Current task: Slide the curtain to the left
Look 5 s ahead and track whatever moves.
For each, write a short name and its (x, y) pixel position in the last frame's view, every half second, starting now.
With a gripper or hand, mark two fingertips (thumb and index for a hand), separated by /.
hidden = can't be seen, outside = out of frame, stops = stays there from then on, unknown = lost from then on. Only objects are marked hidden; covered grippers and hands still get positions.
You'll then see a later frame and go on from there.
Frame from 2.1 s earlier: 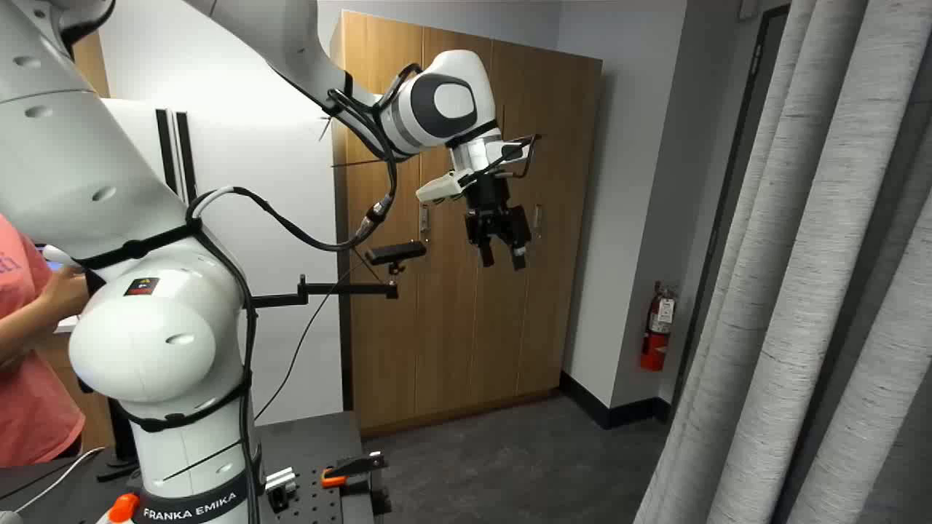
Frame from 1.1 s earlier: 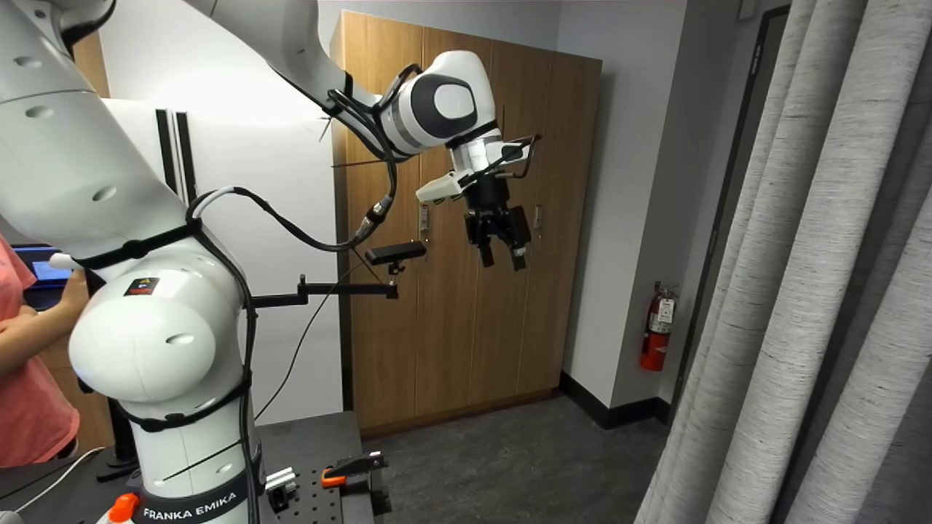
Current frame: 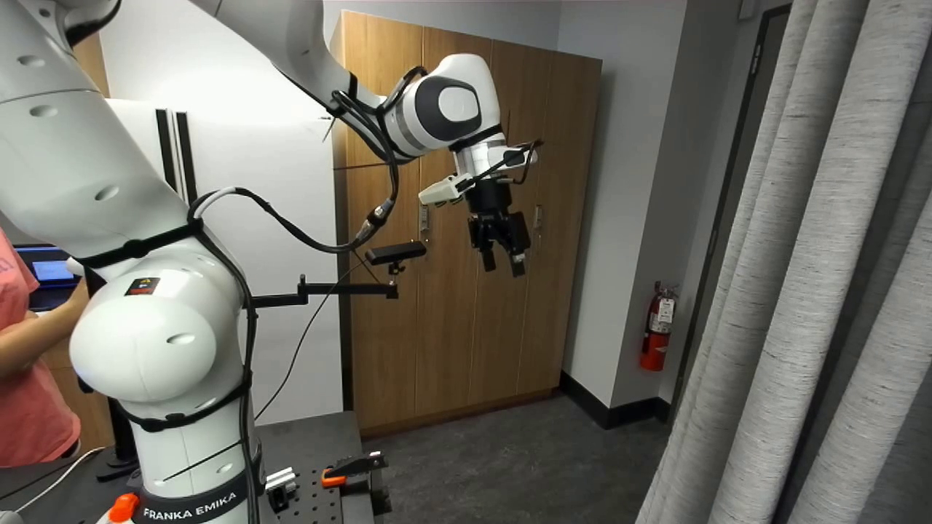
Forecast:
robot gripper: (518, 275)/(491, 271) (529, 278)/(507, 274) (580, 248)/(558, 257) (623, 203)/(604, 228) (634, 195)/(618, 221) (656, 190)/(640, 222) (740, 159)/(721, 206) (771, 144)/(752, 187) (780, 135)/(765, 171) (788, 127)/(778, 157) (794, 139)/(781, 160)
hand on the right: (86, 274)/(103, 281) (105, 284)/(121, 293) (106, 285)/(122, 294) (94, 292)/(112, 299) (59, 262)/(84, 261) (80, 270)/(99, 276) (103, 282)/(121, 289) (102, 277)/(120, 285) (107, 291)/(123, 298) (111, 302)/(127, 310) (114, 297)/(130, 304)
hand on the left: (29, 313)/(42, 322) (38, 316)/(51, 324) (41, 313)/(56, 323) (45, 314)/(60, 323) (27, 334)/(19, 358) outside outside outside outside outside outside

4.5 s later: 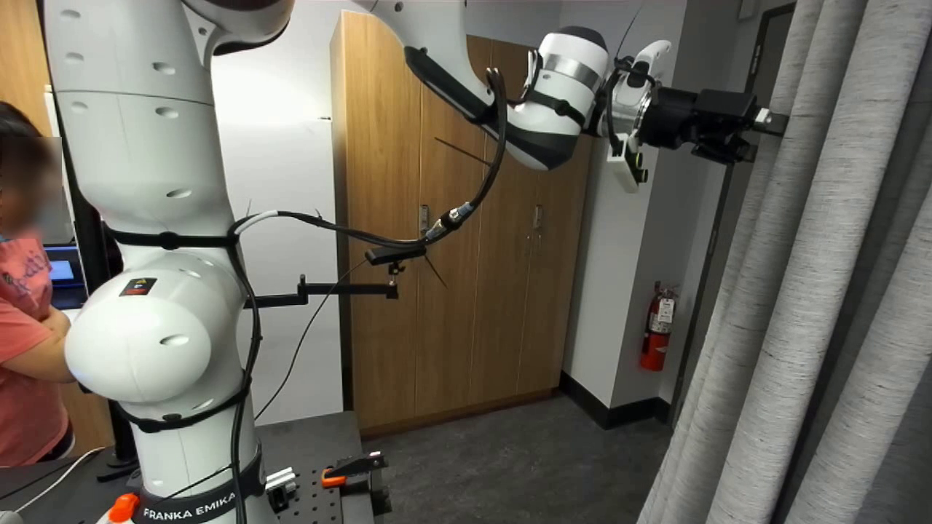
grey curtain: (826, 285) (826, 285) (827, 284) (812, 282) (801, 282) (779, 278) (757, 274) (742, 272) (731, 271) (723, 271) (717, 271)
robot gripper: (788, 127)/(778, 157) (794, 138)/(781, 160) (799, 150)/(783, 163) (759, 158)/(754, 152) (741, 151)/(730, 144) (692, 149)/(685, 140) (642, 147)/(641, 137) (599, 148)/(601, 137) (574, 144)/(577, 132) (554, 134)/(559, 122) (541, 125)/(548, 115)
hand on the right: (111, 303)/(127, 310) (114, 297)/(130, 304) (116, 291)/(133, 298) (137, 282)/(153, 289) (140, 253)/(154, 262) (129, 233)/(145, 240) (118, 213)/(135, 218) (114, 217)/(133, 221) (105, 218)/(125, 221) (95, 219)/(112, 227) (77, 225)/(98, 232)
hand on the left: outside outside outside (66, 343)/(52, 355) (71, 329)/(74, 345) (68, 331)/(61, 347) (64, 333)/(48, 349) (76, 331)/(63, 347) (80, 333)/(68, 347) stops

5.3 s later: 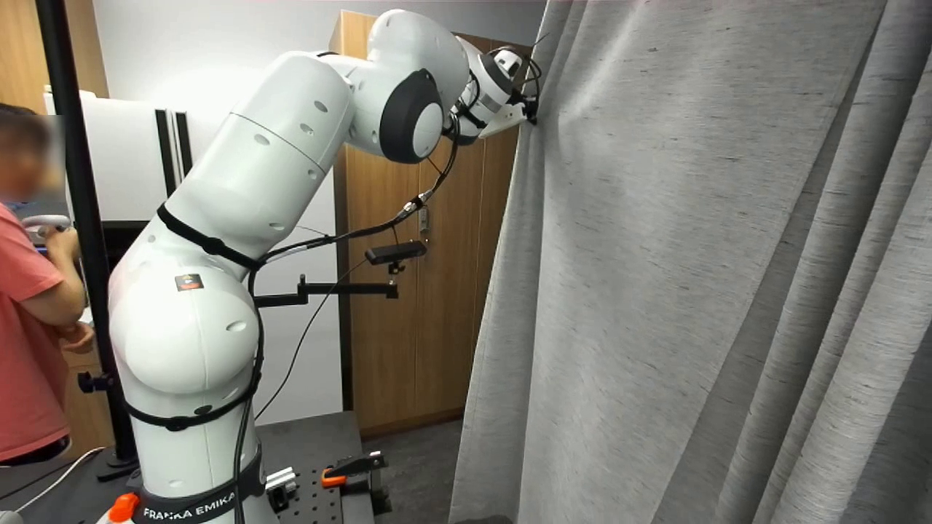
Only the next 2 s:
hand on the right: (51, 229)/(76, 230) (24, 216)/(51, 218) (15, 217)/(42, 217) (41, 215)/(67, 215) (48, 213)/(70, 214)
hand on the left: (77, 333)/(63, 346) (50, 329)/(35, 350) (61, 325)/(49, 346) (79, 278)/(84, 295) outside

